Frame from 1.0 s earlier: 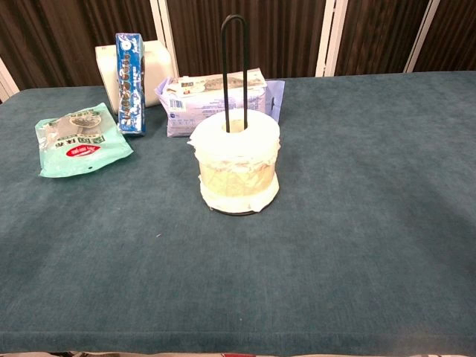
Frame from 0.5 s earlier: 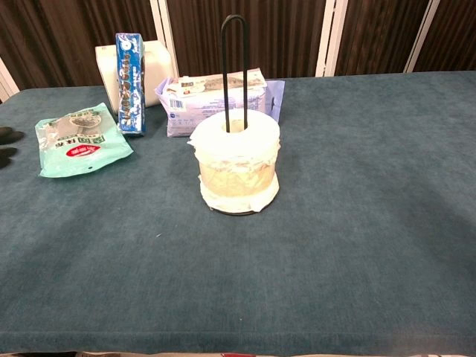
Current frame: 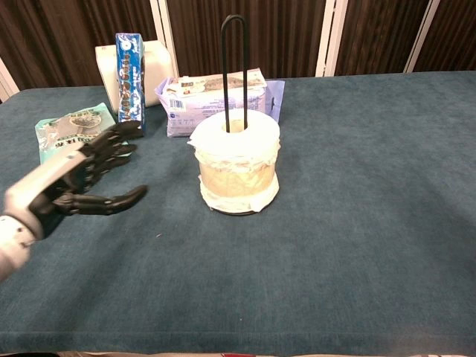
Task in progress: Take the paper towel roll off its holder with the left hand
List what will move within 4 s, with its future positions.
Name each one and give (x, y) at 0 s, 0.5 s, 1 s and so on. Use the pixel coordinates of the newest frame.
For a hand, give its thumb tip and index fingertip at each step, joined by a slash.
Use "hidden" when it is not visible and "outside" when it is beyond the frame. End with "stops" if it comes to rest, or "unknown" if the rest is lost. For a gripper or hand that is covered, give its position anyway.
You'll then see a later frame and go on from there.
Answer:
white paper towel roll: (237, 160) (237, 160) (242, 159) (236, 149) (237, 100) hidden (88, 65) (107, 152) (110, 180)
black wire towel holder: (237, 128) (237, 128) (239, 127) (235, 122) (241, 120) (252, 123) stops
left robot hand: (147, 188)/(140, 123) (213, 182)/(200, 123) (245, 169)/(223, 112) (237, 147)/(221, 106) (235, 94)/(215, 52) outside (70, 61)/(64, 1) (90, 153)/(89, 95) (81, 166)/(78, 99)

